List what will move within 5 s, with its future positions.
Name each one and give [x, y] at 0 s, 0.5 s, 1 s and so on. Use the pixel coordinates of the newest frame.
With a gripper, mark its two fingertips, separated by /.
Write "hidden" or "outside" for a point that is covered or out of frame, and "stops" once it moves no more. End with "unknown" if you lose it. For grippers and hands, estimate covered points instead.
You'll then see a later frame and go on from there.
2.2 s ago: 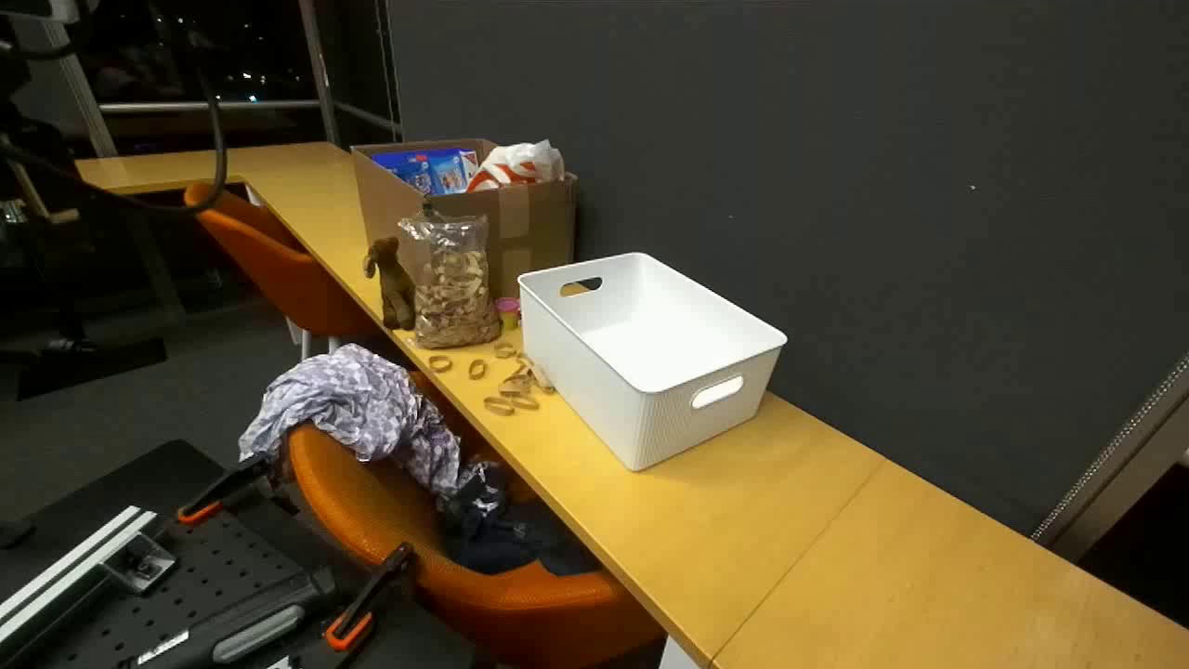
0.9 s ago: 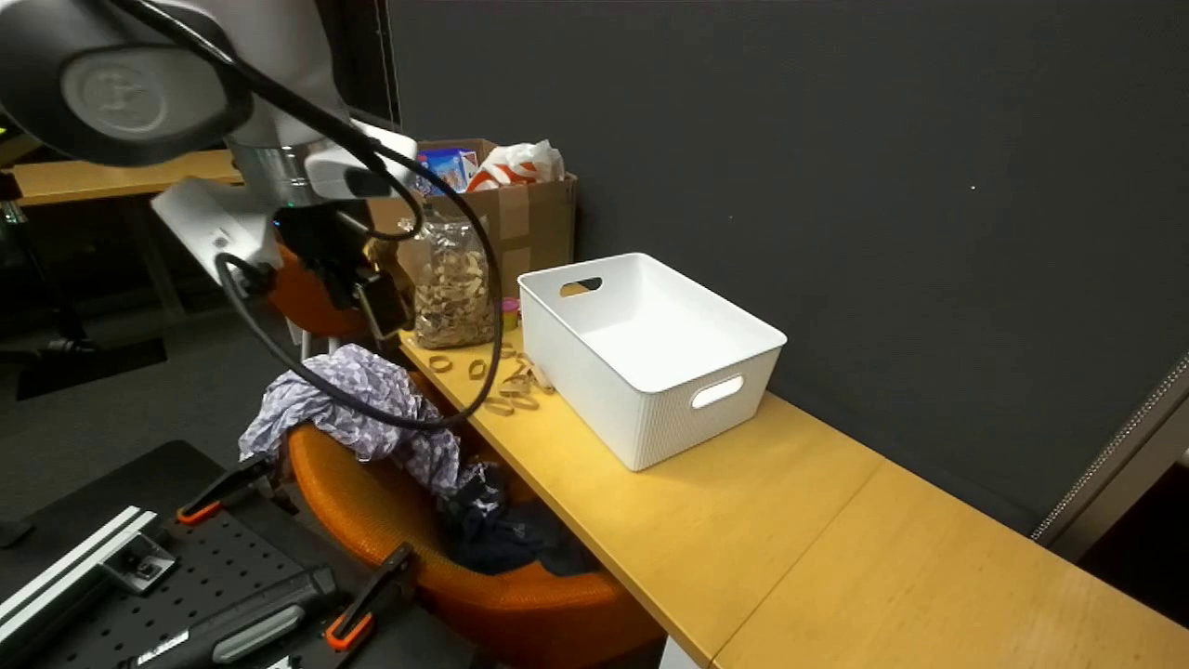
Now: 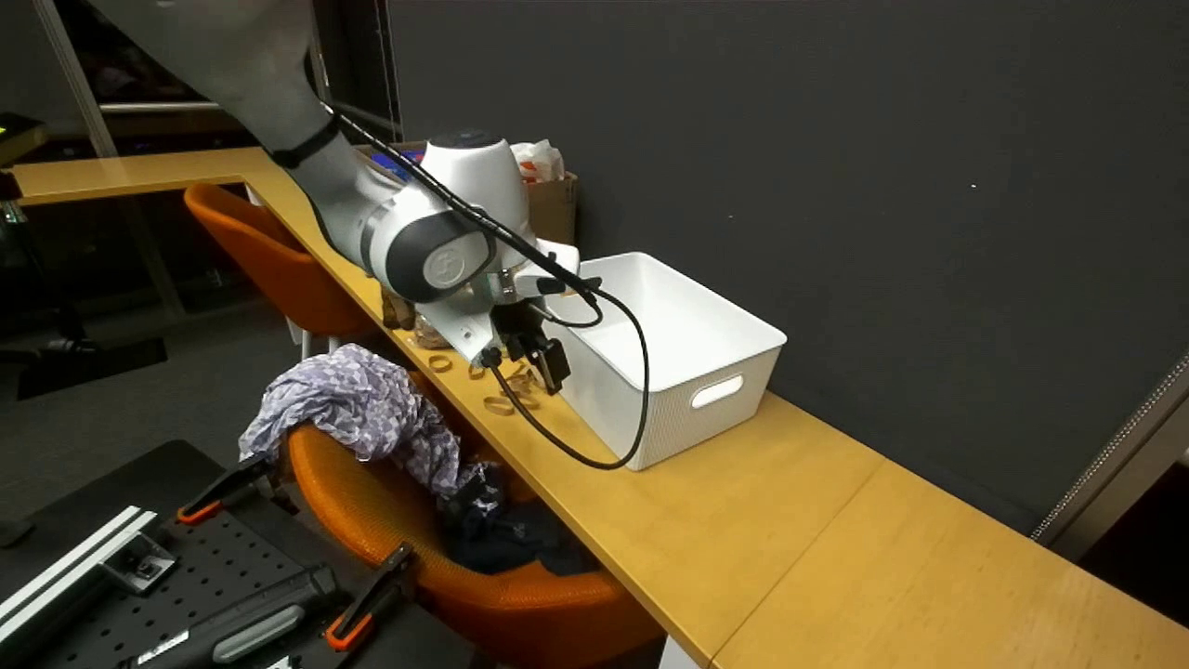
clump of tan rubber bands: [539, 377] [539, 377] [539, 377] [539, 377] [539, 377] [539, 377] [539, 377] [538, 380] [537, 382] [535, 380] [531, 353]
gripper: [553, 390]/[518, 360] [552, 374]/[519, 351] [583, 369]/[550, 349] [588, 371]/[554, 352] [547, 372]/[518, 350] [553, 387]/[525, 363] [552, 394]/[524, 370] [551, 394]/[523, 372] [543, 390]/[531, 381] [537, 385]/[536, 384] [531, 357]/[531, 356]

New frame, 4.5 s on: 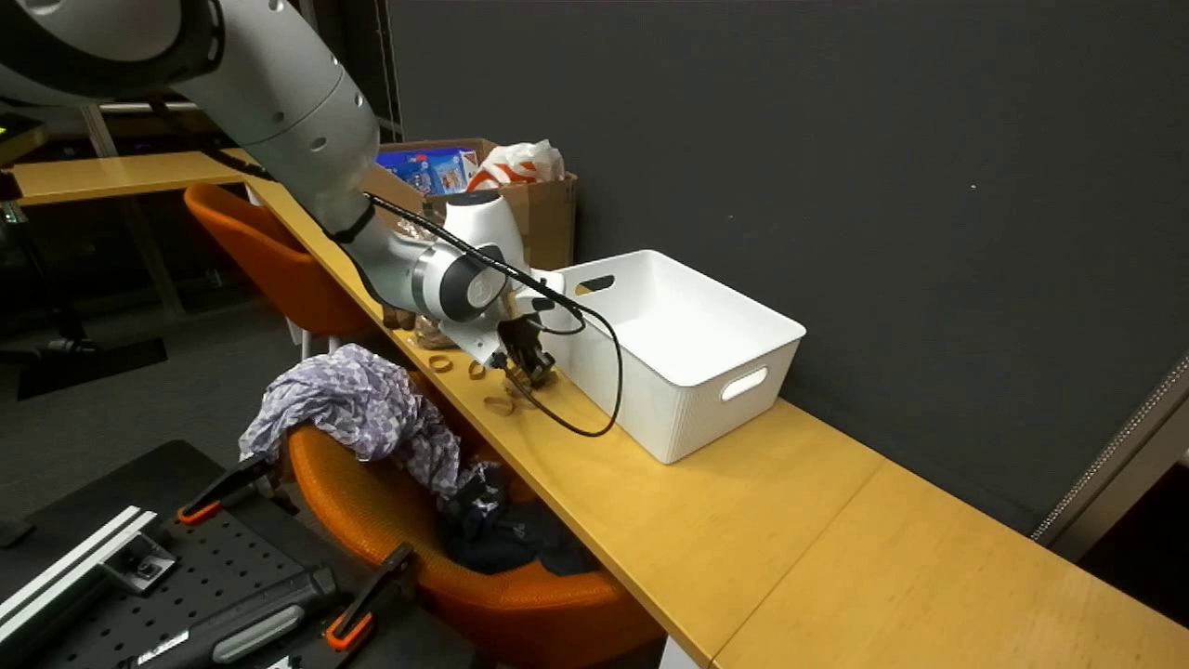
clump of tan rubber bands: [535, 379] [530, 351] [510, 296] [477, 234] [462, 219] [451, 216] [448, 218] [446, 235] hidden hidden hidden
gripper: [537, 385]/[536, 384] [531, 354]/[530, 353] [515, 301]/[514, 301] [492, 238]/[491, 238] [469, 215]/[468, 215] [451, 209]/[450, 208] [453, 219]/[452, 218] [453, 219]/[441, 216] [456, 201]/[428, 192] [459, 212]/[433, 197] [504, 307]/[484, 279]

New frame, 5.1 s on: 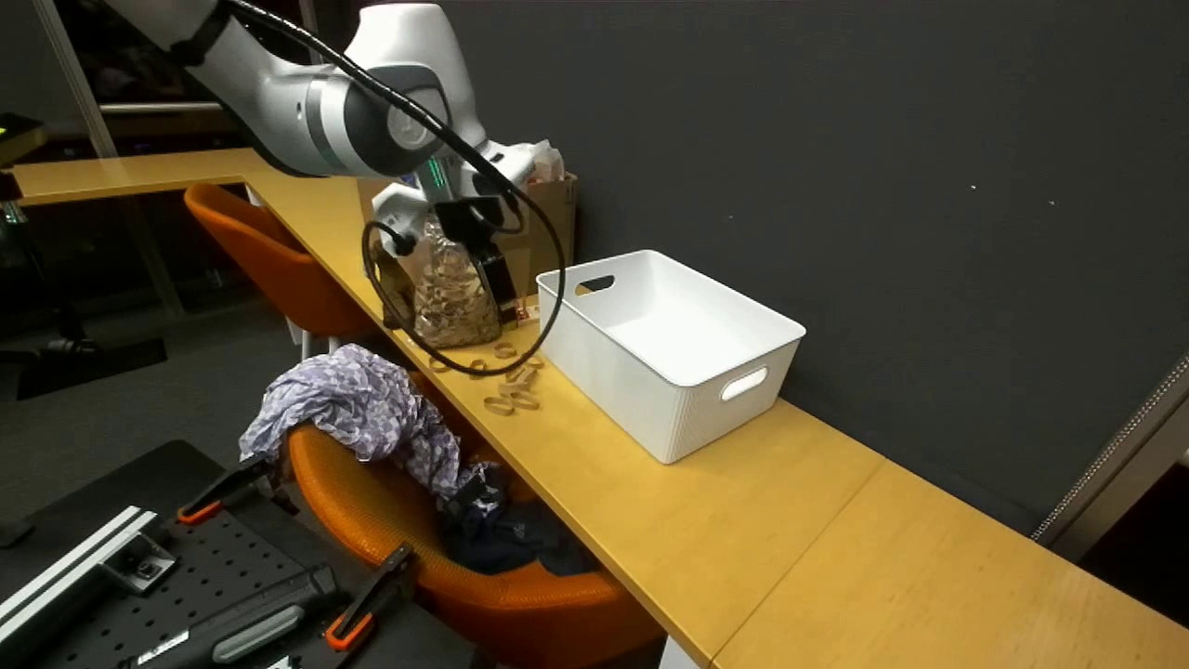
clump of tan rubber bands: [518, 390] [518, 390] [518, 390] [518, 390] [518, 390] [518, 390] [518, 387] [504, 327] [490, 267] [476, 212] [460, 214]
gripper: [509, 318]/[491, 288] [530, 371]/[513, 334] [523, 381]/[505, 346] [526, 398]/[508, 363] [528, 403]/[509, 369] [527, 403]/[509, 374] [523, 392]/[516, 381] [524, 371]/[522, 369] [520, 300]/[518, 297] [482, 215]/[480, 213] [452, 207]/[449, 205]

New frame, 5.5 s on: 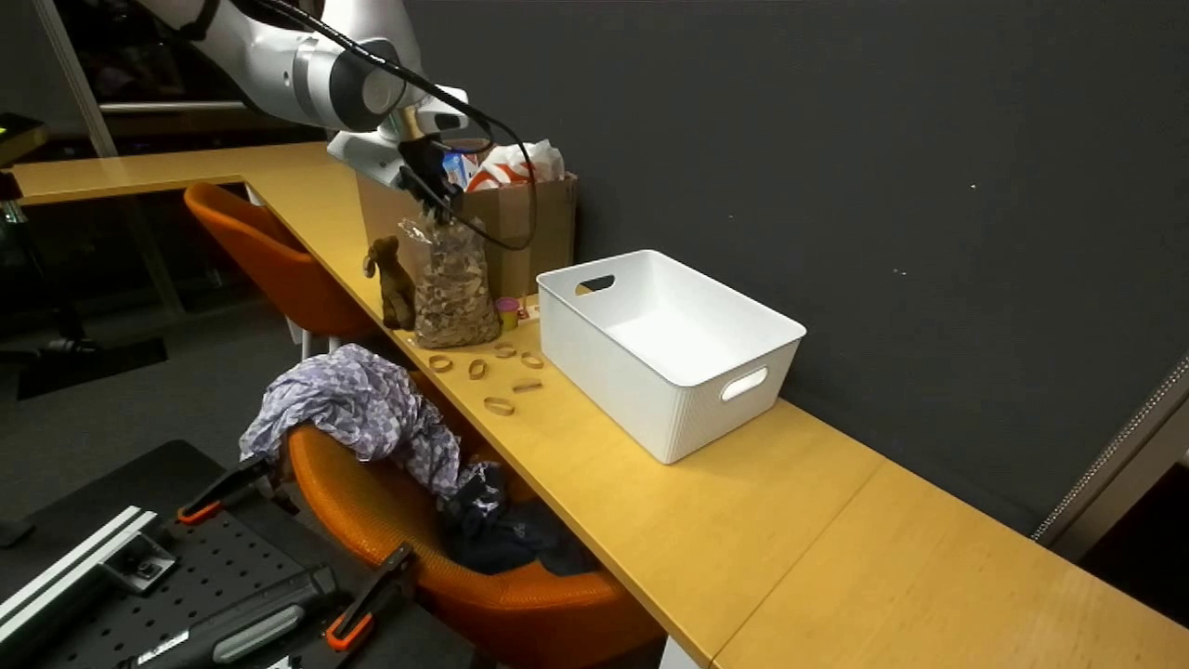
gripper: [446, 223]/[443, 222] [447, 217]/[443, 216] [455, 223]/[445, 219] [466, 224]/[434, 211] [480, 214]/[443, 197] [494, 259]/[461, 235] [505, 343]/[479, 312] [500, 392]/[478, 358] [499, 407]/[478, 374] [504, 417]/[488, 392] [502, 410]/[498, 404]

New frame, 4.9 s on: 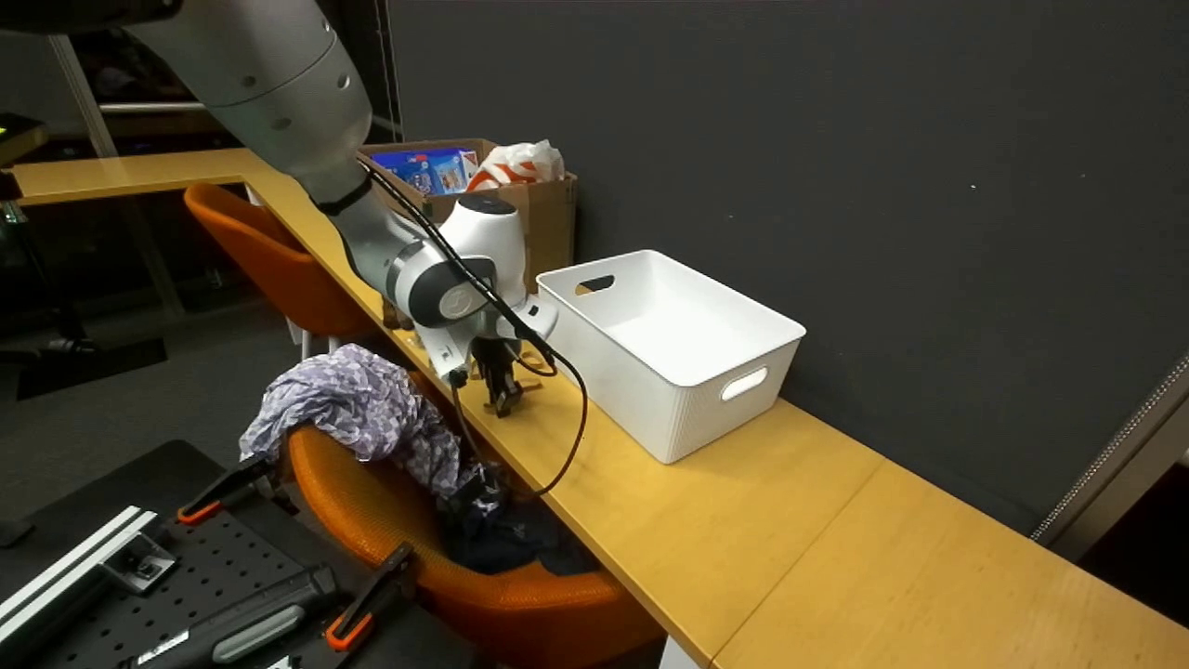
tan rubber band: [498, 405] [510, 391] [516, 388] [522, 385] [526, 382] [528, 379] [526, 365] [503, 358] [486, 360] stops
tan rubber band: [526, 385] [526, 385] [526, 385] [526, 385] [527, 384] [531, 381] [529, 367] [507, 360] [490, 362] stops
gripper: [503, 414]/[495, 403] [510, 396]/[510, 395] [526, 380]/[525, 380] [533, 390]/[527, 381] [534, 398]/[520, 378] [530, 388]/[529, 387] [536, 368]/[535, 367] [500, 361]/[499, 360] [480, 368]/[479, 367] stops

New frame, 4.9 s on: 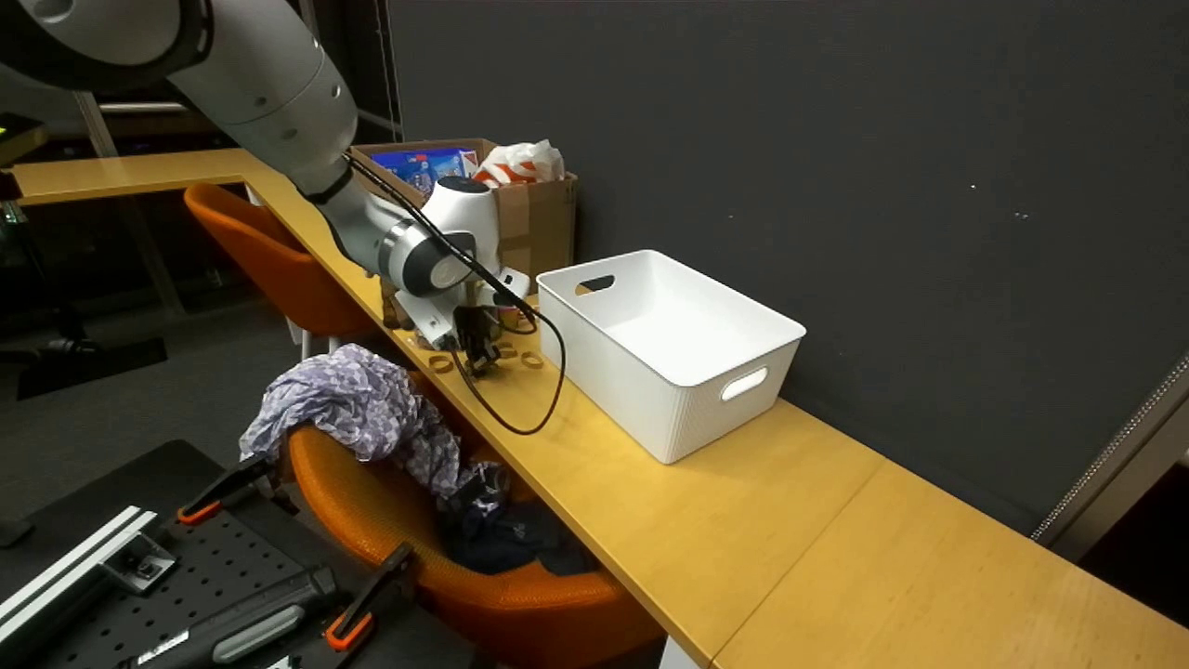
tan rubber band: [478, 366] [483, 352] [489, 333] [480, 353] [482, 368] [487, 369] [492, 351] [498, 280] [472, 188] [451, 189] [435, 197]
tan rubber band: [481, 368] [487, 354] [492, 334] [483, 355] [486, 370] [491, 371] [495, 353] [502, 282] [476, 190] [455, 191] [439, 199]
tan rubber band: [478, 370] [472, 372] [472, 372] [472, 372] [474, 372] [481, 373] [486, 355] [494, 284] [468, 191] [448, 193] [433, 201]
gripper: [478, 374]/[477, 373] [483, 360]/[482, 359] [487, 341]/[486, 340] [477, 368]/[474, 364] [485, 388]/[471, 372] [484, 382]/[483, 380] [489, 367]/[488, 366] [501, 289]/[500, 288] [481, 203]/[479, 202] [459, 198]/[458, 198] [436, 203]/[435, 202]

